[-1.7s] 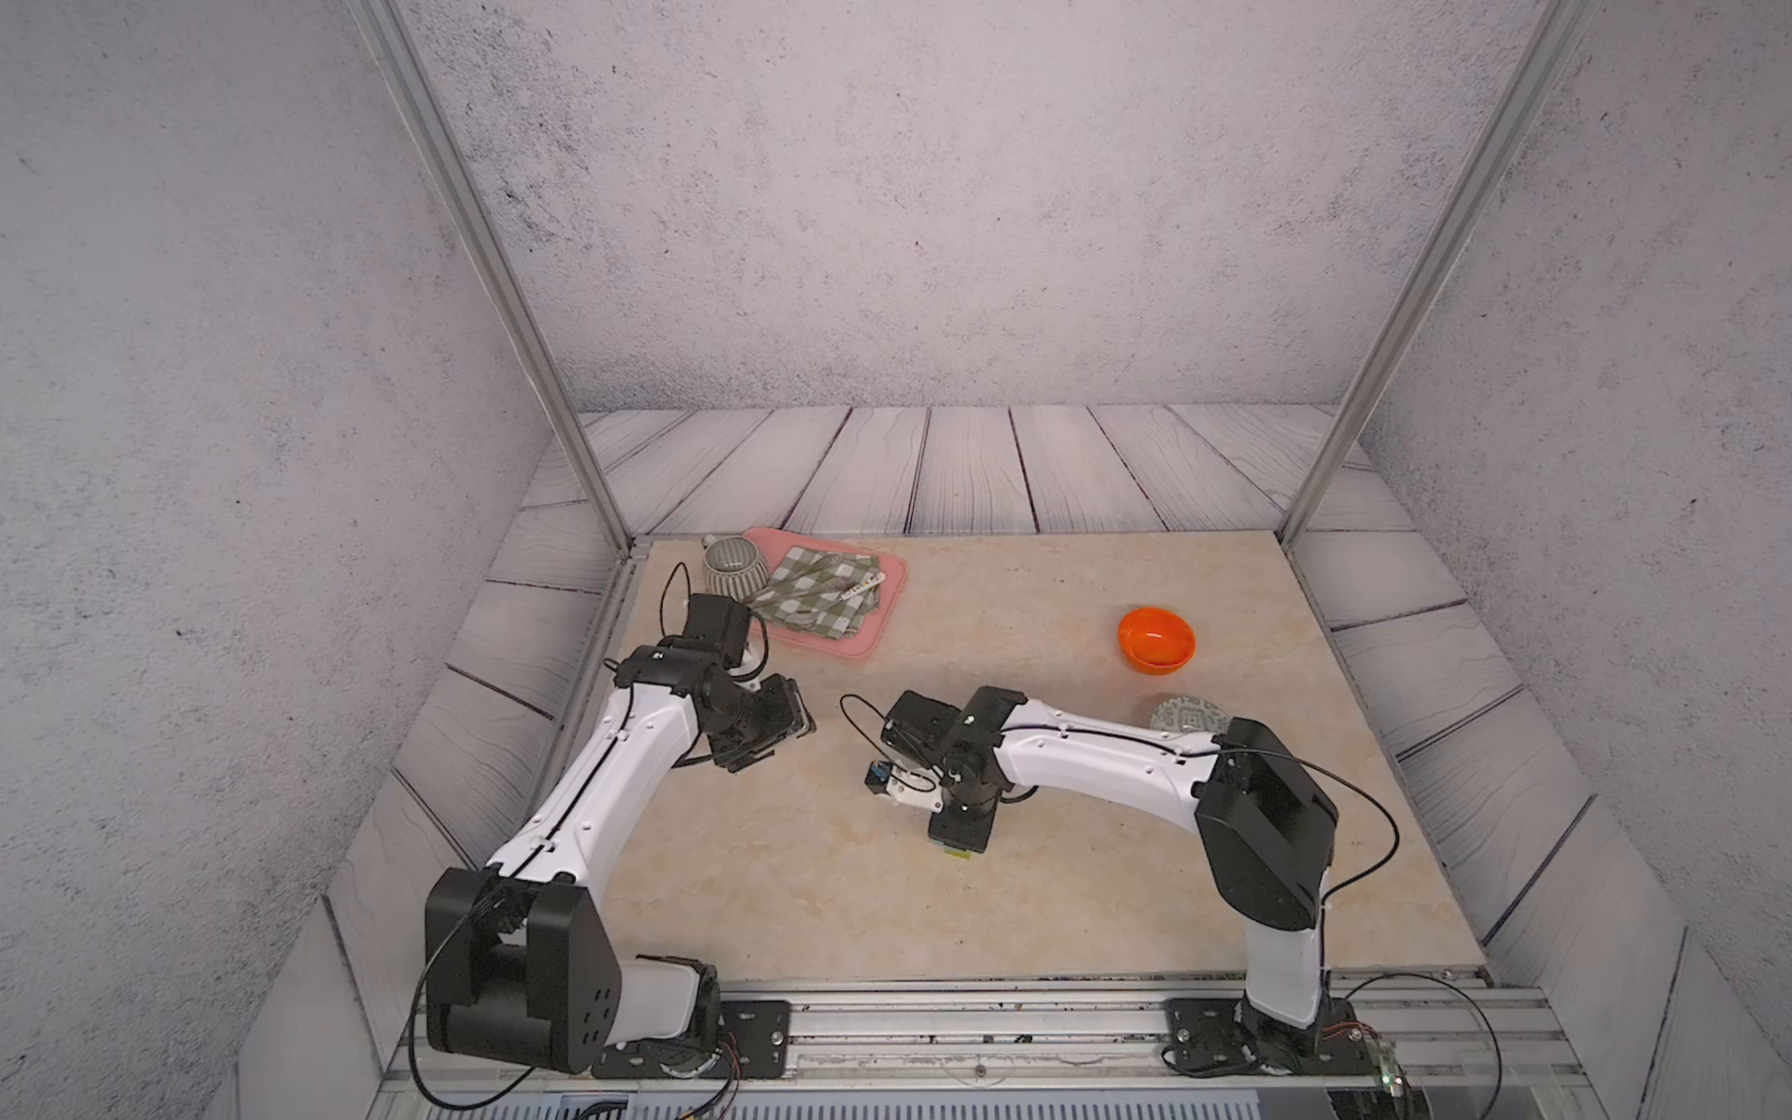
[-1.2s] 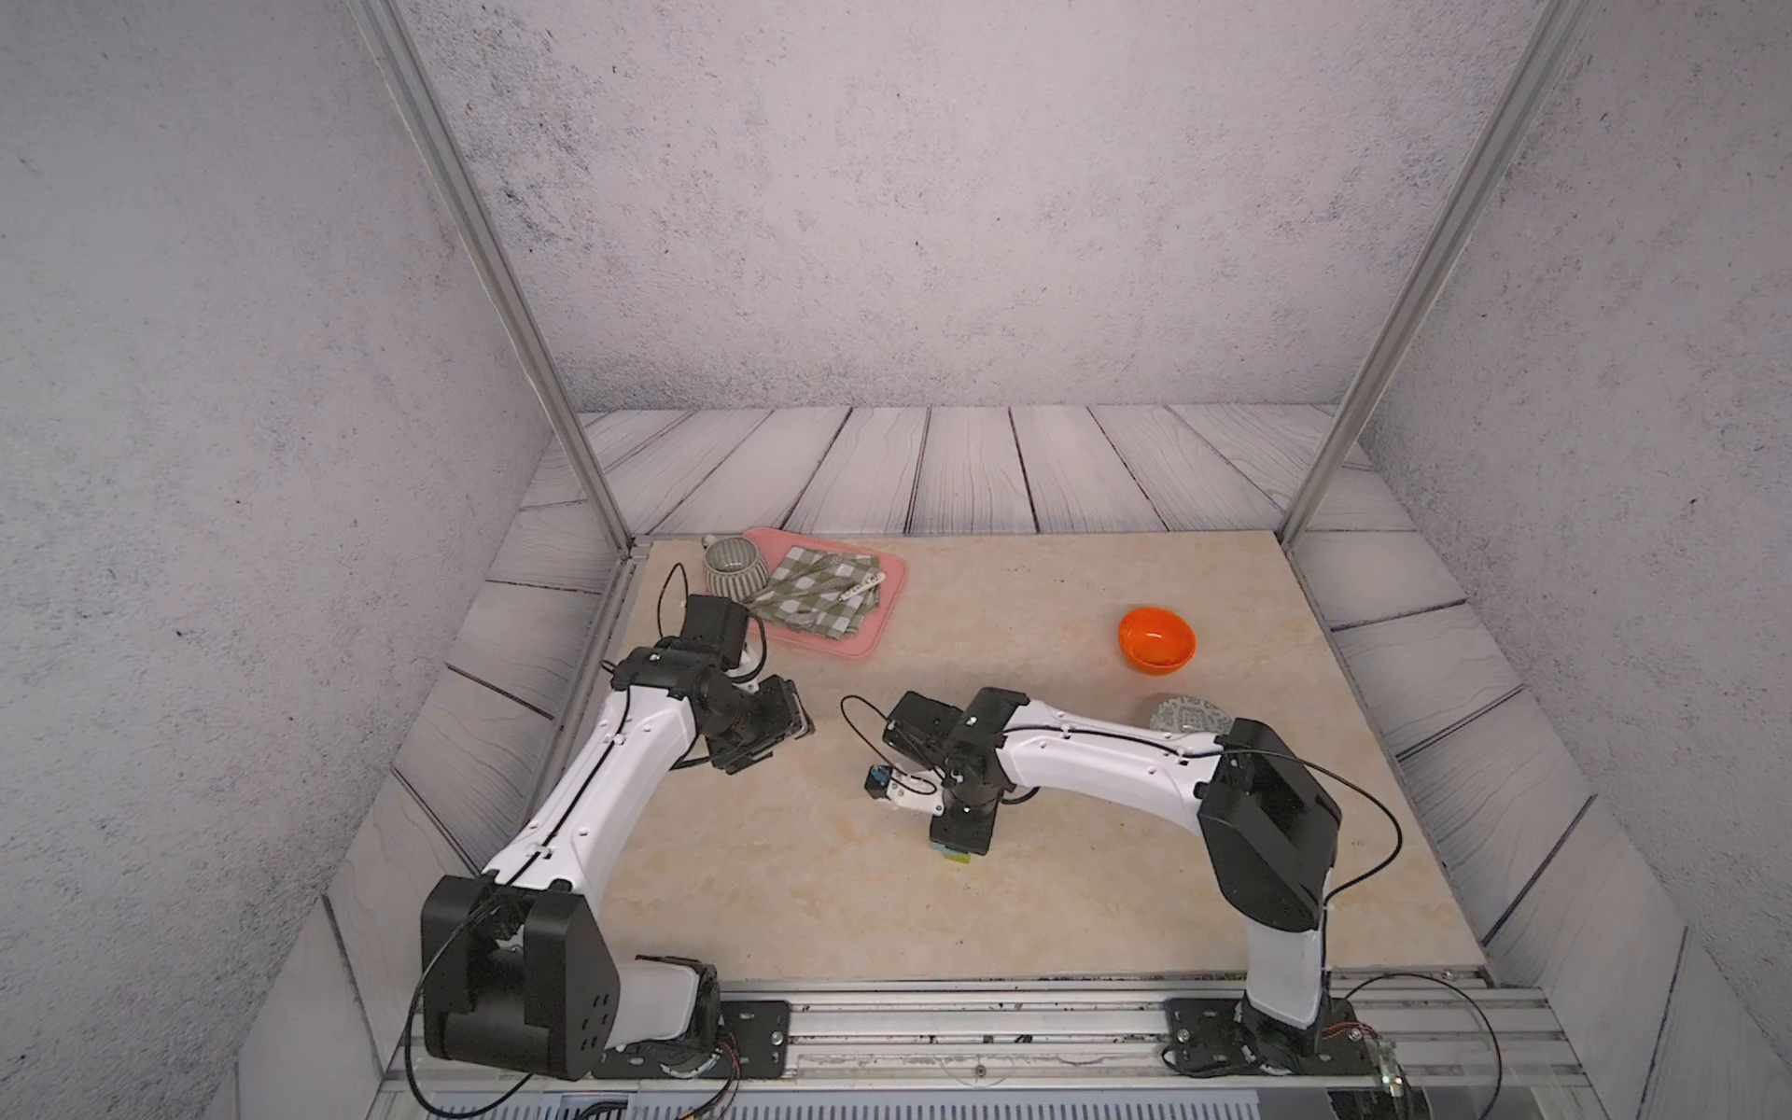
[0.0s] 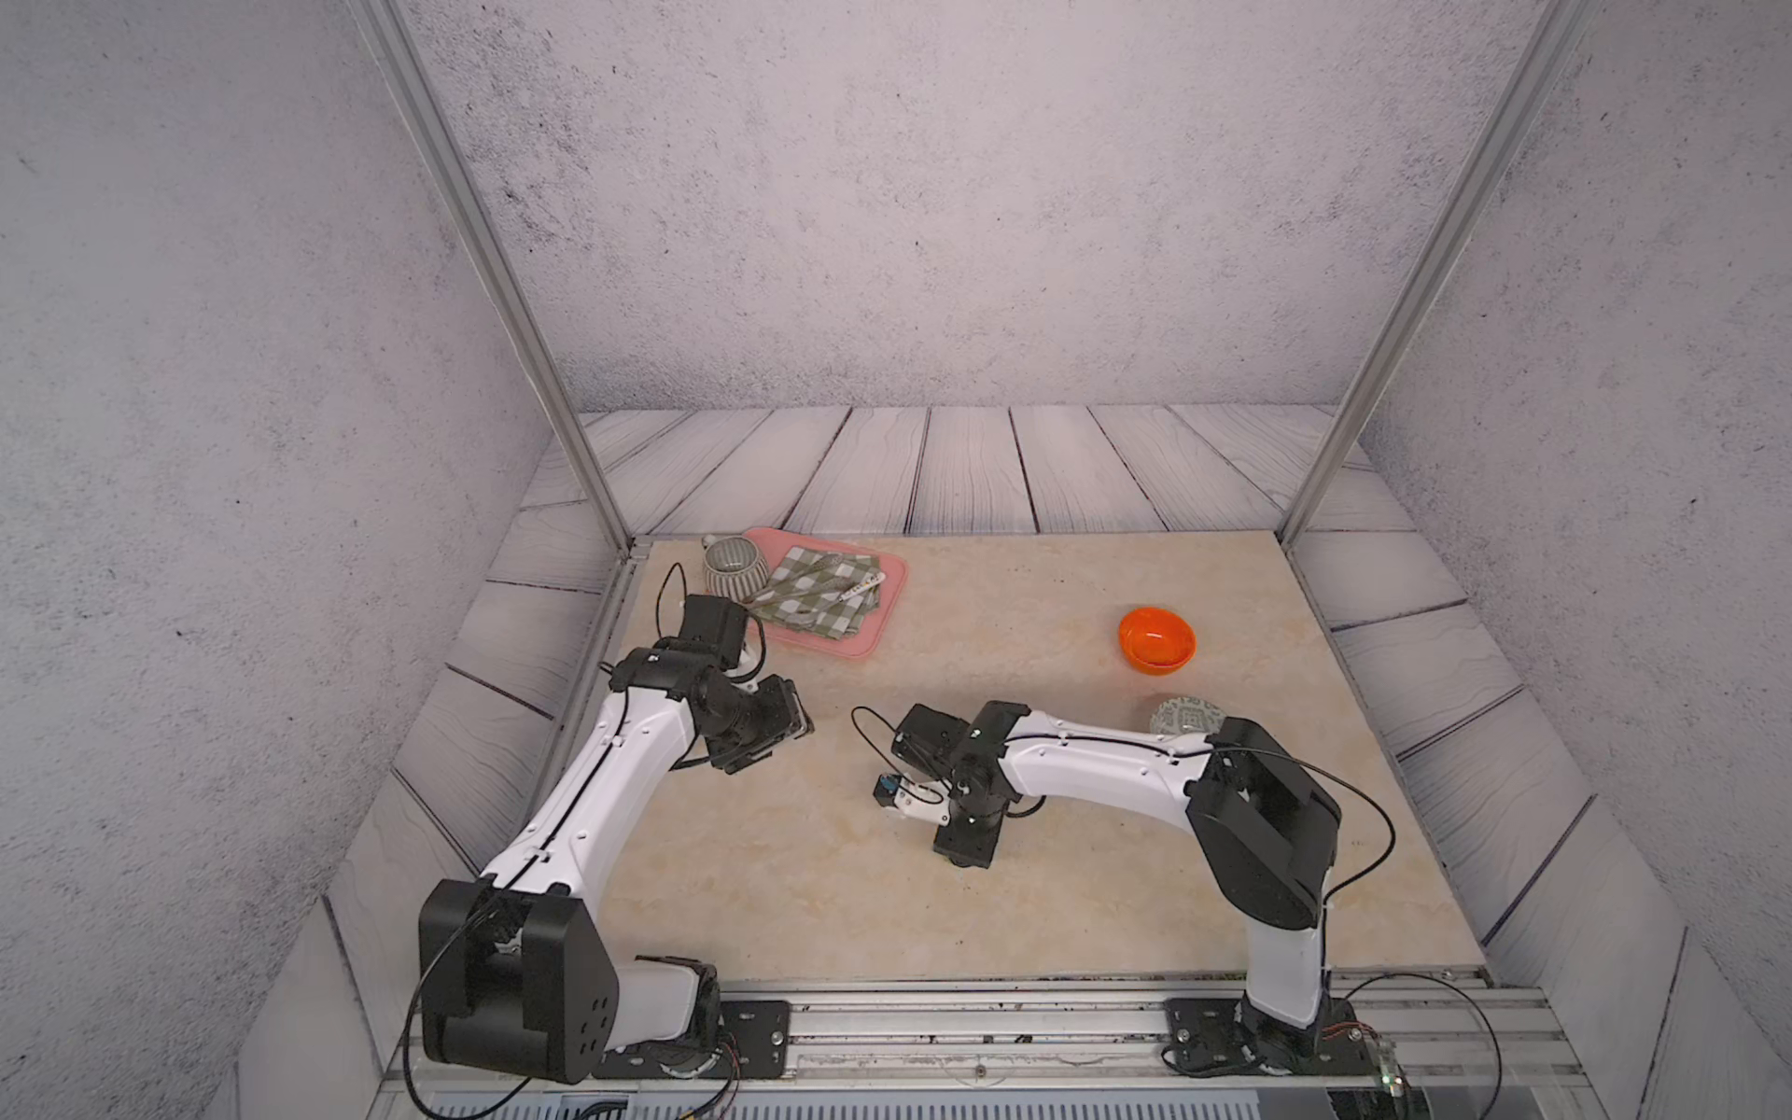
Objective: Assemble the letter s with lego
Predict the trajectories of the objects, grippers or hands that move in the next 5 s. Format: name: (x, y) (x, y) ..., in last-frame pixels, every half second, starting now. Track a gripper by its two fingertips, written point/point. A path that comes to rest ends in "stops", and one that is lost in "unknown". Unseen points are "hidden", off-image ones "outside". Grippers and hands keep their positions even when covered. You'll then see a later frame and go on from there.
robot's right gripper: (958, 863)/(967, 831) (958, 868)/(968, 836) (967, 851)/(972, 827) (971, 767)/(970, 742) (975, 774)/(971, 751) (977, 782)/(972, 760) (976, 779)/(972, 756) (974, 779)/(971, 757) (960, 756)/(958, 733) (964, 763)/(962, 740) (967, 769)/(966, 747)

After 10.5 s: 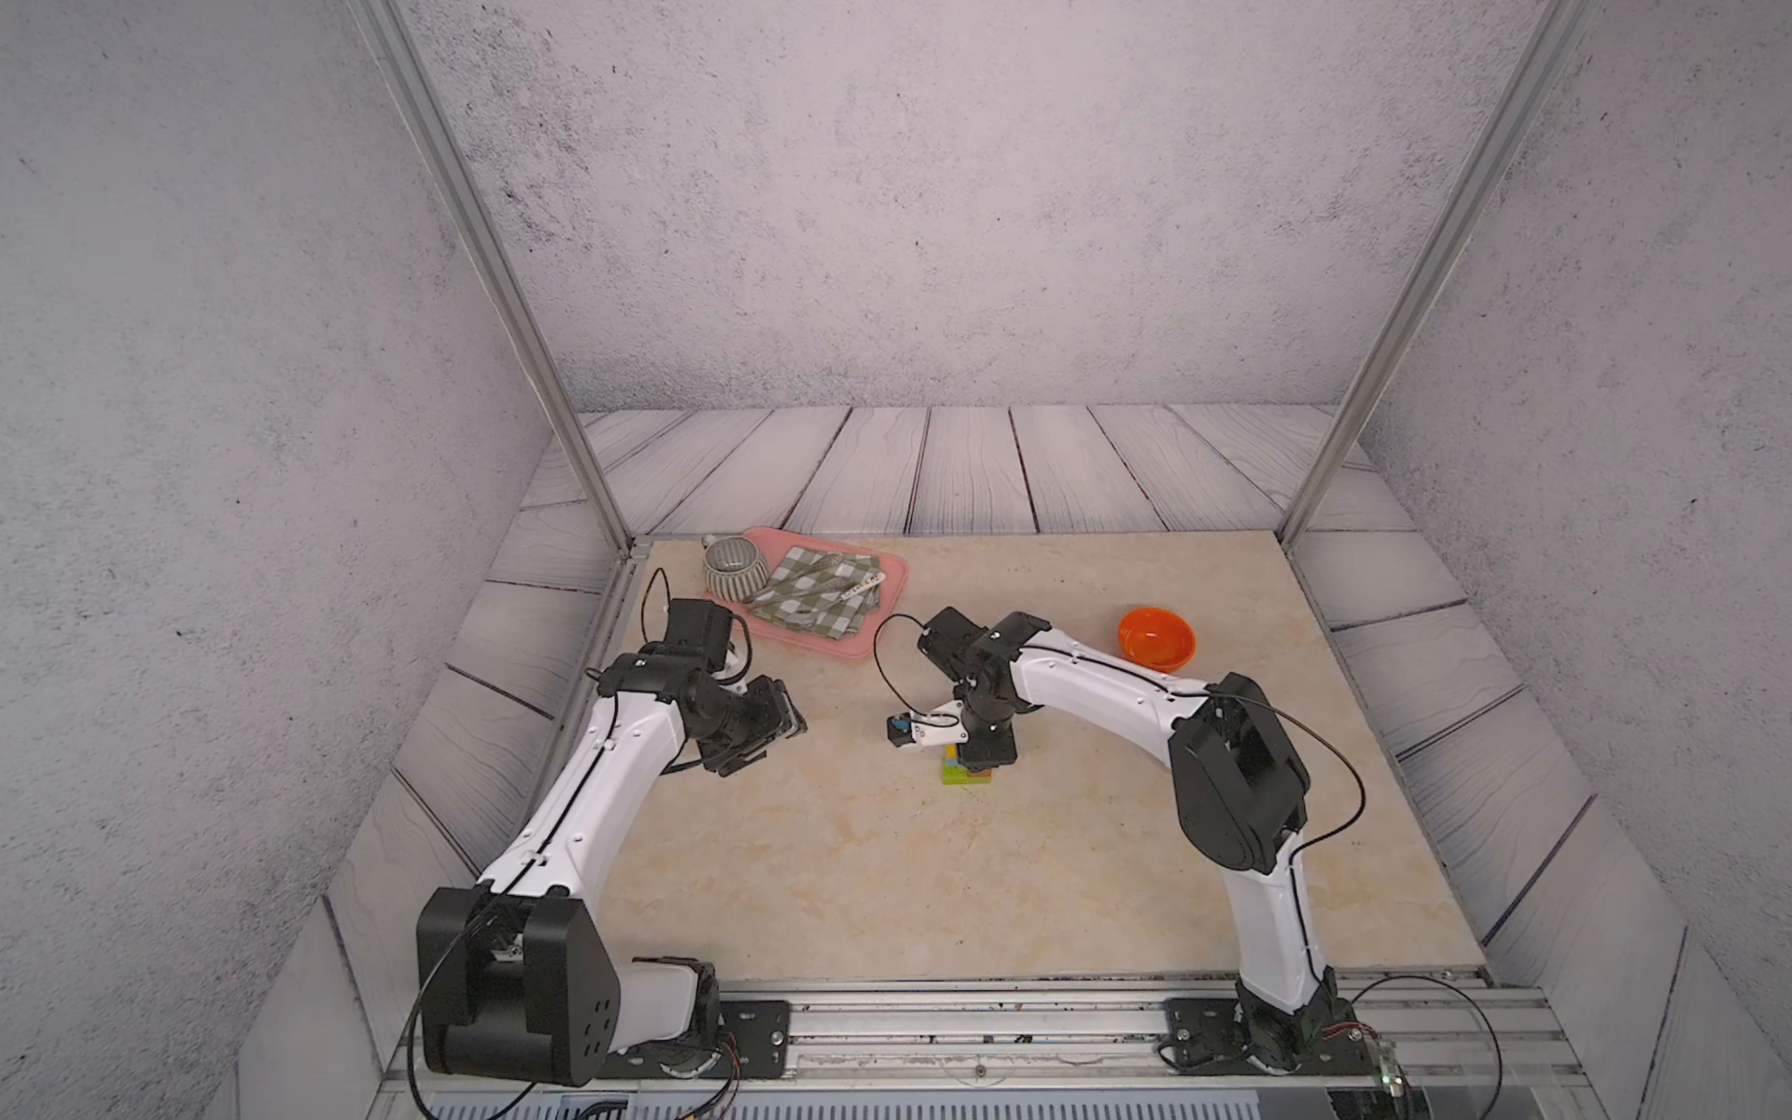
robot's right gripper: (974, 768)/(971, 746) (974, 769)/(972, 746) (974, 768)/(972, 746) (975, 767)/(973, 744) (973, 761)/(971, 739) (972, 769)/(971, 746) (972, 770)/(972, 739) (970, 765)/(971, 716) (999, 709)/(1015, 656) (996, 776)/(1022, 734) (976, 817)/(1004, 779)

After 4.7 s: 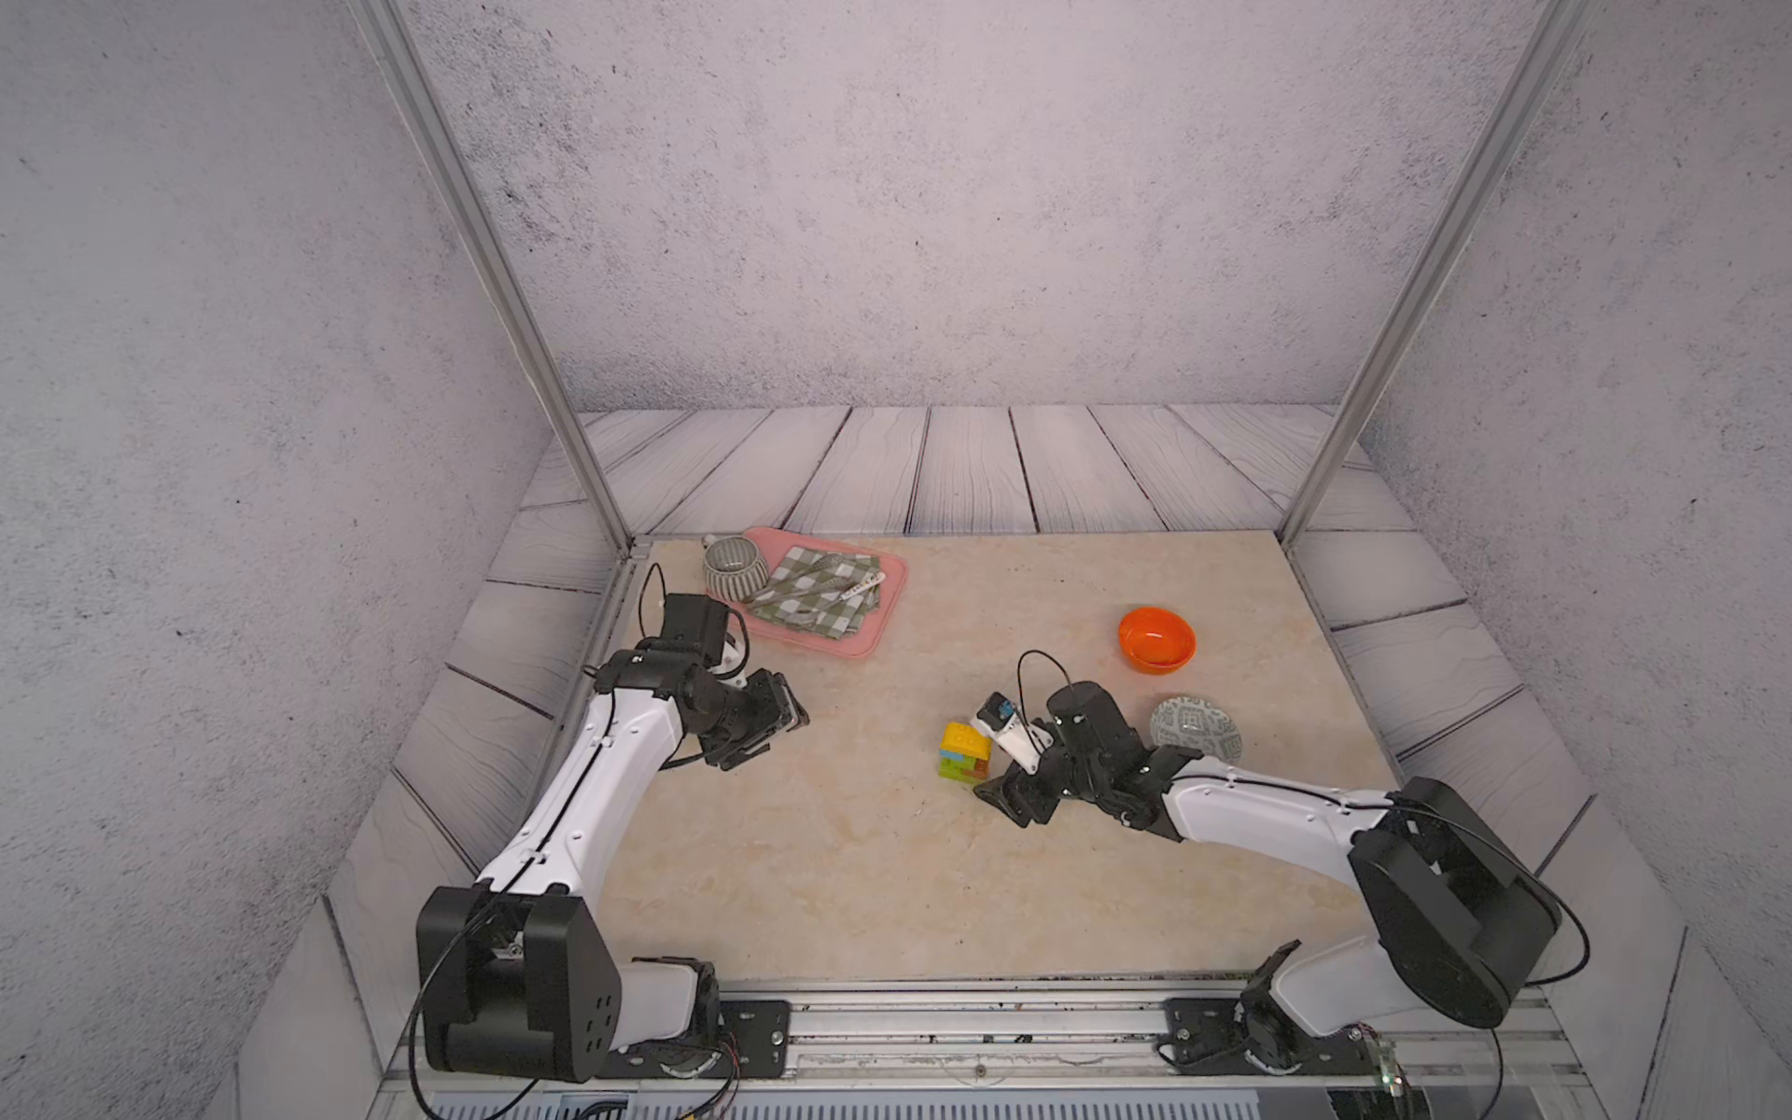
yellow and blue lego piece: (966, 742) (966, 742) (964, 742) (963, 742) (962, 743) (954, 726) (942, 740) (925, 773) (929, 783) (930, 787) (941, 792)
green and brown lego stack: (963, 767) (963, 767) (961, 767) (959, 769) (956, 772) (946, 763) (938, 790) (933, 821) (940, 828) (946, 834) (958, 837)
robot's right gripper: (977, 792)/(1003, 751) (973, 816)/(1002, 779) (966, 801)/(991, 767) (960, 788)/(985, 751) (959, 784)/(970, 765) (952, 781)/(959, 763) (950, 810)/(954, 805) (941, 830)/(949, 835) (944, 838)/(955, 845) (945, 838)/(960, 847) (955, 841)/(977, 850)

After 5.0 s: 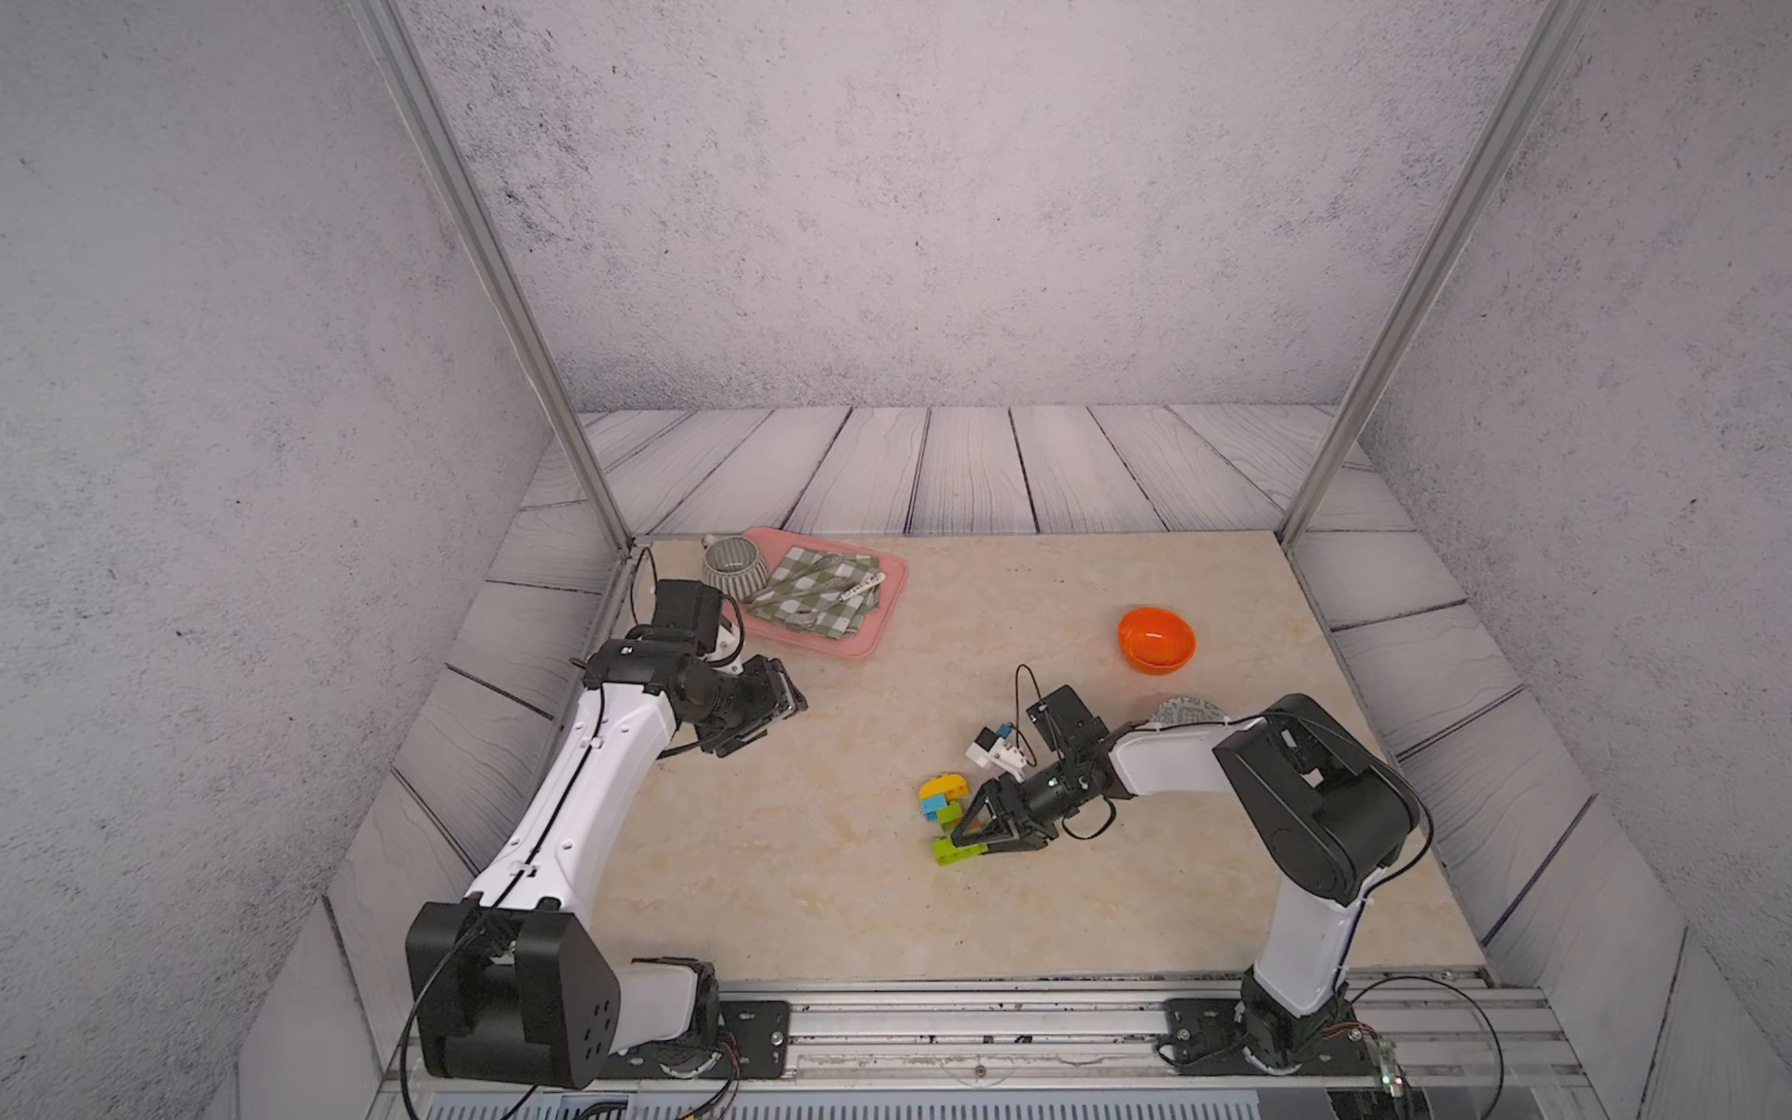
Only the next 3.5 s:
robot's left gripper: (765, 729)/(805, 704) (763, 724)/(805, 698) (732, 689)/(784, 665) (668, 673)/(732, 654) (630, 729)/(697, 702) (658, 692)/(728, 675) stops
robot's right gripper: (955, 841)/(977, 850) (991, 837)/(1031, 838) (1082, 662)/(1147, 642) (1185, 694)/(1254, 699) stops

